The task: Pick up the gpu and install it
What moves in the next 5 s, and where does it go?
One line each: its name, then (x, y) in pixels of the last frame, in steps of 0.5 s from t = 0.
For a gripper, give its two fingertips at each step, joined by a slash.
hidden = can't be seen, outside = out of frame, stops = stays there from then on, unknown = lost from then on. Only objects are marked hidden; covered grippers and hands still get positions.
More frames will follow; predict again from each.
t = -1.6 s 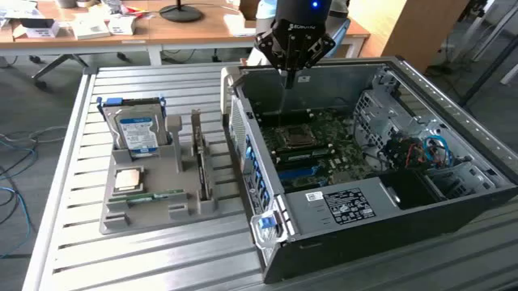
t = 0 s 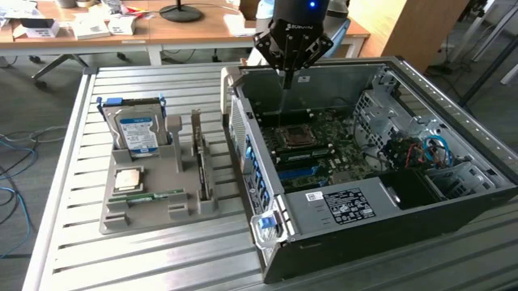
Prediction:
gripper: (285, 85)/(284, 85) (279, 86)/(279, 86) (271, 86)/(271, 86) (263, 87)/(263, 87) (256, 87)/(256, 87) (250, 88)/(250, 88) (243, 88)/(243, 88) (235, 89)/(235, 89) (227, 90)/(227, 90) (219, 90)/(218, 90) (209, 91)/(209, 91)

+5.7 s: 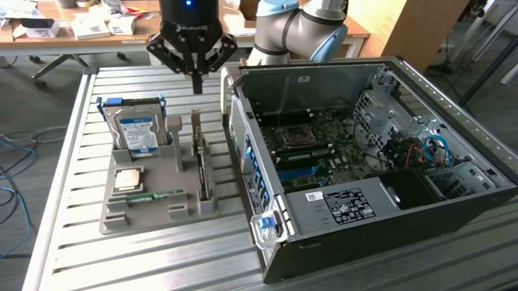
gripper: (197, 92)/(197, 92) (195, 92)/(194, 92) (195, 92)/(194, 92) (195, 95)/(194, 95) (195, 99)/(195, 99) (195, 104)/(195, 104) (195, 107)/(195, 107) stops

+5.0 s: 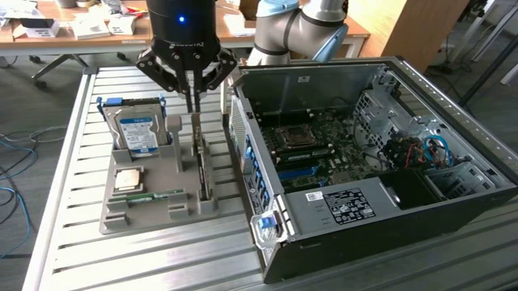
gripper: (196, 110)/(193, 110) (202, 110)/(187, 110) (207, 109)/(182, 110) (207, 111)/(182, 112) (207, 115)/(183, 116) (207, 119)/(184, 120) (207, 123)/(184, 125) (208, 127)/(185, 129) (208, 131)/(186, 132) (208, 135)/(186, 136) (208, 138)/(187, 140)

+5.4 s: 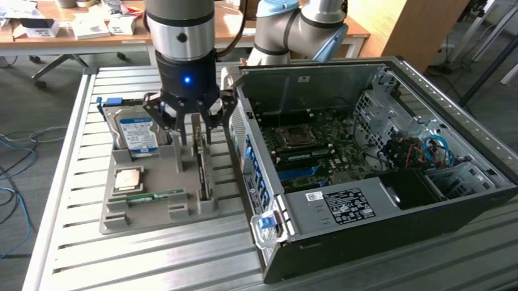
gripper: (208, 141)/(187, 142) (209, 144)/(187, 145) (209, 146)/(188, 148) (209, 149)/(188, 151) (209, 152)/(189, 153) (210, 152)/(189, 153) (212, 152)/(191, 153) (212, 154)/(192, 156) (212, 157)/(192, 159) (212, 160)/(193, 162) (213, 162)/(193, 164)

